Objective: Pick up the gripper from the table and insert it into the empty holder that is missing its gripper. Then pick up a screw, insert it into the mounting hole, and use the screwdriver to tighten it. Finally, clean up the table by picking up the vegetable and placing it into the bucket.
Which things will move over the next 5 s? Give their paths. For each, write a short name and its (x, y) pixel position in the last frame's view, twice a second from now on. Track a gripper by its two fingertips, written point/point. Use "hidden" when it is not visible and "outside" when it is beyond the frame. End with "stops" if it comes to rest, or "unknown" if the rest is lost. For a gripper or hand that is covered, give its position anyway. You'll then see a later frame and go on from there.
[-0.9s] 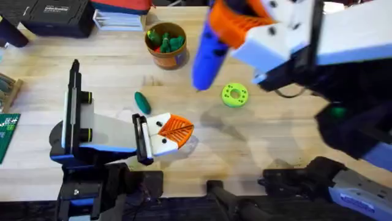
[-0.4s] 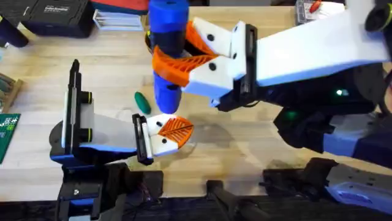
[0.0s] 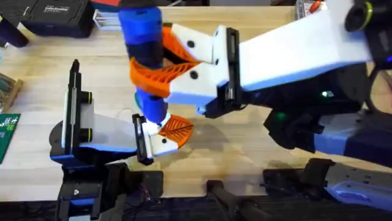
blue electric screwdriver: (147, 60) (142, 65) (140, 69) (138, 69) (137, 71) (135, 65) (153, 45) (187, 46) hidden hidden (254, 63)
left gripper: (194, 125)/(194, 127) (194, 125)/(194, 127) (194, 125)/(194, 127) (194, 125)/(194, 127) (194, 125)/(194, 127) (194, 125)/(194, 126) (194, 125)/(194, 126) (194, 125)/(194, 126) (194, 125)/(194, 126) (192, 121)/(195, 130) (184, 105)/(197, 138)
right gripper: (130, 63)/(147, 36) (127, 67)/(143, 41) (125, 69)/(140, 44) (122, 70)/(137, 45) (121, 74)/(136, 46) (119, 70)/(134, 40) (137, 46)/(153, 20) (198, 53)/(207, 38) (252, 74)/(251, 61) (252, 77)/(255, 55) (248, 81)/(262, 50)

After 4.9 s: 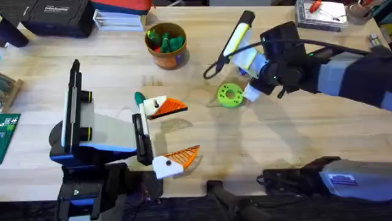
dark green toy cucumber: (143, 103) (143, 103) (143, 103) (143, 103) (143, 103) (143, 103) (142, 103) (139, 93) (146, 39) (162, 30) (162, 35)
left gripper: (187, 108)/(200, 146) (170, 92)/(188, 107) (133, 89)/(155, 100) (91, 89)/(117, 101) (99, 95)/(127, 99) (119, 103)/(149, 96) (135, 104)/(148, 99) (132, 93)/(145, 89) (139, 35)/(151, 32) (153, 27)/(168, 23) (143, 23)/(172, 17)
right gripper: (247, 85)/(258, 52) (249, 64)/(275, 40) (244, 58)/(275, 36) (237, 56)/(270, 34) stops

